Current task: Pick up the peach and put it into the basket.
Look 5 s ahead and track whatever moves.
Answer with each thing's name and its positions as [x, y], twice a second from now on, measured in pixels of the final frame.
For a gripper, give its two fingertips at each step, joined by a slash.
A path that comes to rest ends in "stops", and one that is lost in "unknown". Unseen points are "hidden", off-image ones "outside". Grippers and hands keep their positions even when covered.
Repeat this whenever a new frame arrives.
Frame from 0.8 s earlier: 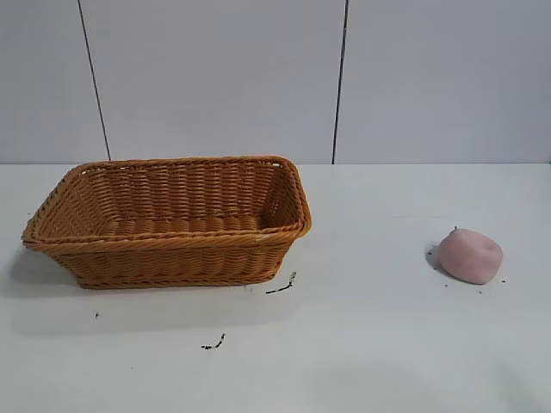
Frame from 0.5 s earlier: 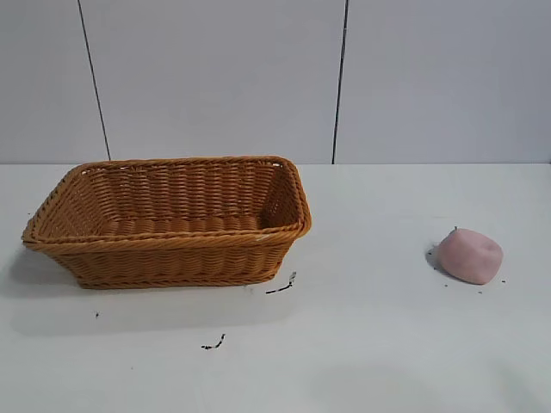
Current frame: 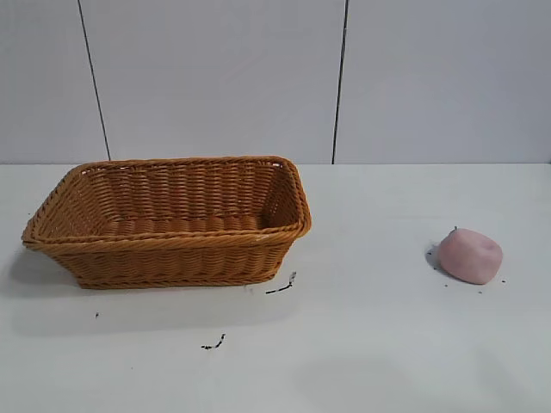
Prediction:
pink peach: [470, 256] [470, 256] [470, 256] [470, 256] [470, 256] [473, 244] [466, 202] [381, 113] [253, 102] [208, 189] [195, 217]
black robot gripper: outside outside outside [443, 195]/[526, 192] [431, 253]/[510, 248] [440, 253]/[502, 246] [455, 210]/[479, 197] [369, 121]/[394, 107] [242, 111]/[266, 97] [189, 200]/[222, 184] [166, 176]/[230, 160]

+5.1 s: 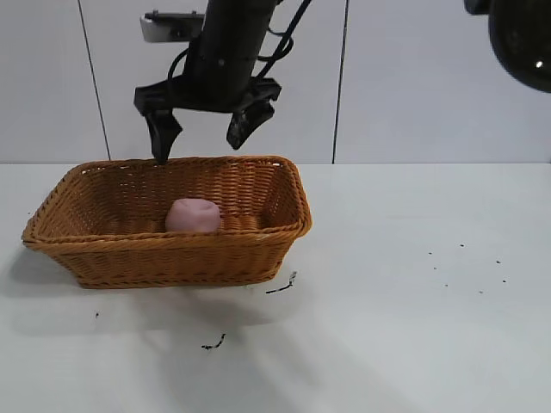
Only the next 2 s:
black robot gripper: [161, 163]/[234, 148] [293, 114]/[358, 109] [383, 101]/[452, 101] [437, 80]/[517, 84] outside

